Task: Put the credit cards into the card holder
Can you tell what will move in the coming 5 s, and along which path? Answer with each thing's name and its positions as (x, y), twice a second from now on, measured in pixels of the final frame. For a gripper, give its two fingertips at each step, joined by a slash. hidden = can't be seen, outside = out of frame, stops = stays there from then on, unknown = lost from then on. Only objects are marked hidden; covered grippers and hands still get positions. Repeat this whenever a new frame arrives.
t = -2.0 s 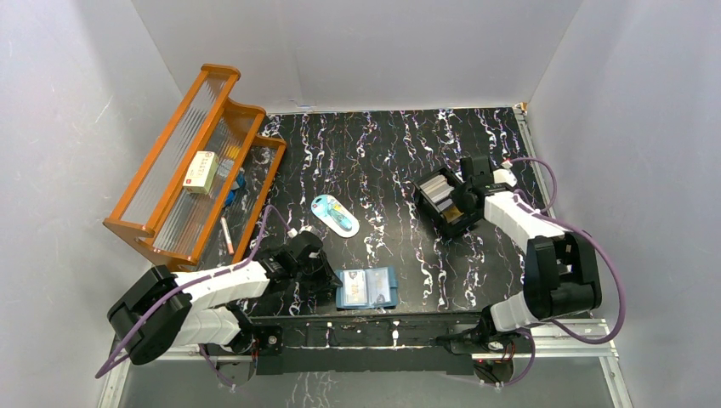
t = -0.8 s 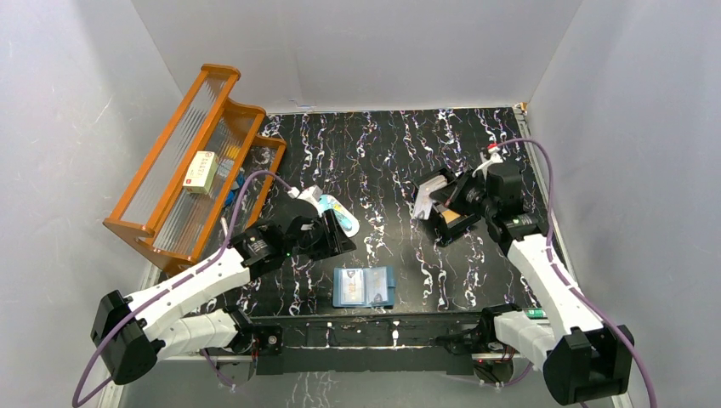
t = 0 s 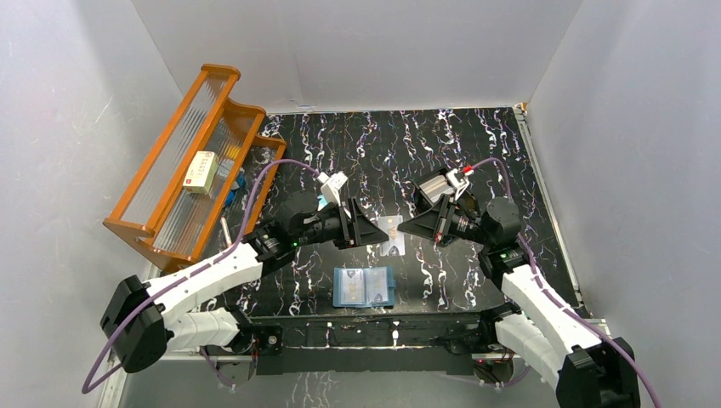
silver credit card: (391, 236) (377, 244) (359, 261) (359, 271) (360, 281) (362, 284) stops
robot's left gripper: (378, 239)/(388, 237) (378, 240)/(379, 240) (359, 262)/(360, 262) (357, 274)/(358, 273) (357, 280)/(358, 280) (357, 282)/(358, 282) (357, 284)/(358, 284) (357, 286)/(359, 286) (357, 282)/(358, 282) (359, 284)/(361, 283) (355, 283)/(365, 279)
robot's right gripper: (398, 224)/(398, 224) (394, 231)/(396, 232) (391, 255)/(399, 259) (382, 269)/(384, 270) (386, 274)/(386, 274) (384, 273)/(385, 273) (384, 273)/(385, 273) (384, 272)/(385, 273) (384, 272)/(385, 273) (384, 272)/(385, 272) (389, 272)/(394, 274)

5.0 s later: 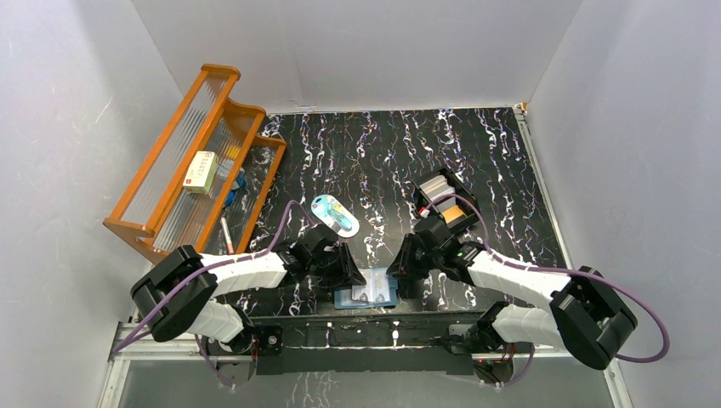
silver credit card: (364, 286) (363, 287) (364, 288) (369, 289) (373, 290) (377, 290) (380, 291) stops
robot's left gripper: (357, 284)/(364, 280) (351, 281)/(362, 277) (353, 283)/(358, 281) (360, 284)/(362, 283) (364, 285)/(370, 284) (363, 286)/(373, 283) (368, 286)/(378, 284) (375, 286)/(385, 284) (357, 275)/(369, 272) (343, 284)/(357, 280) (347, 282)/(360, 278)
robot's right gripper: (388, 272)/(393, 273) (390, 273)/(393, 275) (391, 277)/(393, 278) (392, 281)/(394, 282) (392, 281)/(393, 282) (396, 281)/(399, 282) (397, 283)/(399, 284) (396, 282)/(399, 283) (395, 275)/(399, 276) (380, 283)/(383, 284) (378, 282)/(381, 283)

